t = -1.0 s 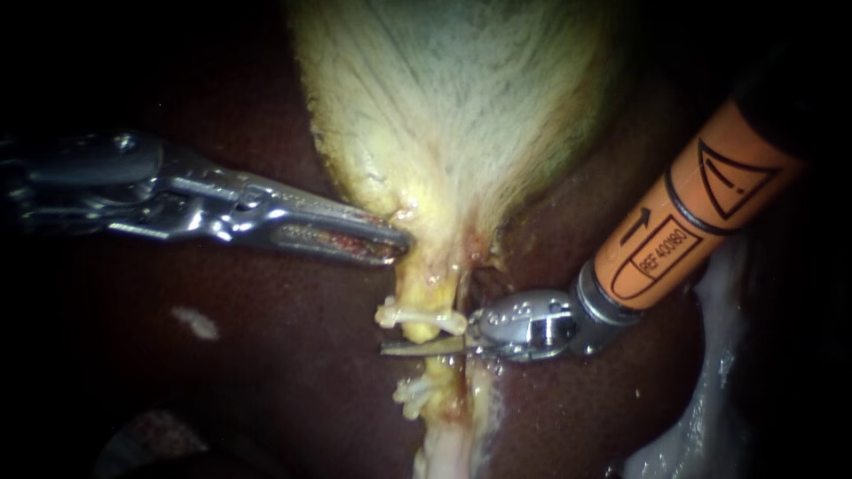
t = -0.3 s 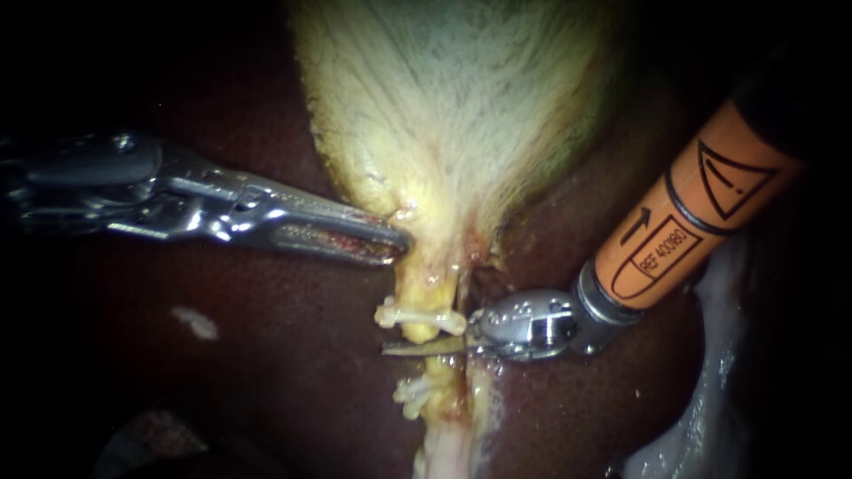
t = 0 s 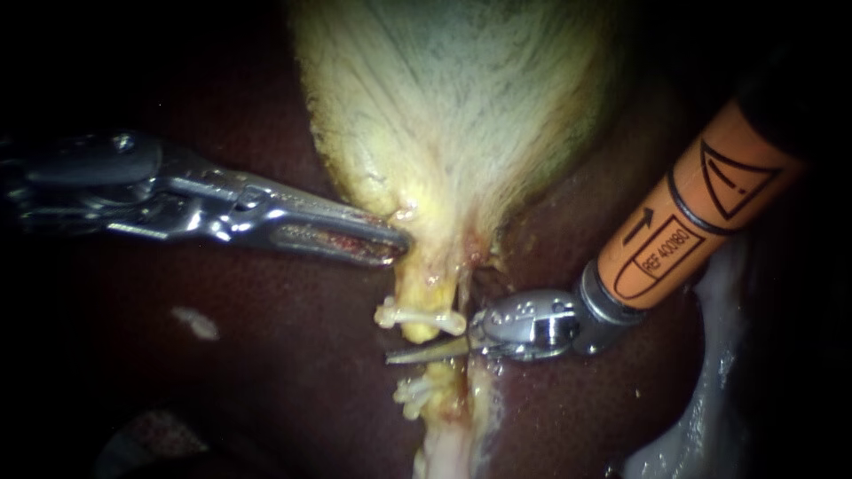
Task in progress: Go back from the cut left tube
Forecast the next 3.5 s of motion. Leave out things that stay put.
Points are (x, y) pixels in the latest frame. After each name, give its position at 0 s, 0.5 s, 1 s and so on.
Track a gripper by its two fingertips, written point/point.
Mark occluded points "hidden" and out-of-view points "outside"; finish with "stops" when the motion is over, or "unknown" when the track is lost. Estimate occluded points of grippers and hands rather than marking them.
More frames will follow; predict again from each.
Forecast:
left gripper: (409, 239)/(405, 253) (409, 239)/(405, 253) (409, 239)/(405, 253) (409, 240)/(405, 253) (410, 240)/(406, 254) (416, 248)/(411, 261) (433, 272)/(425, 285) (437, 274)/(429, 287)
right gripper: (386, 354)/(387, 361) (387, 340)/(396, 384) (401, 343)/(411, 402) (455, 347)/(474, 412) (513, 298)/(533, 369) (546, 266)/(566, 341) stops

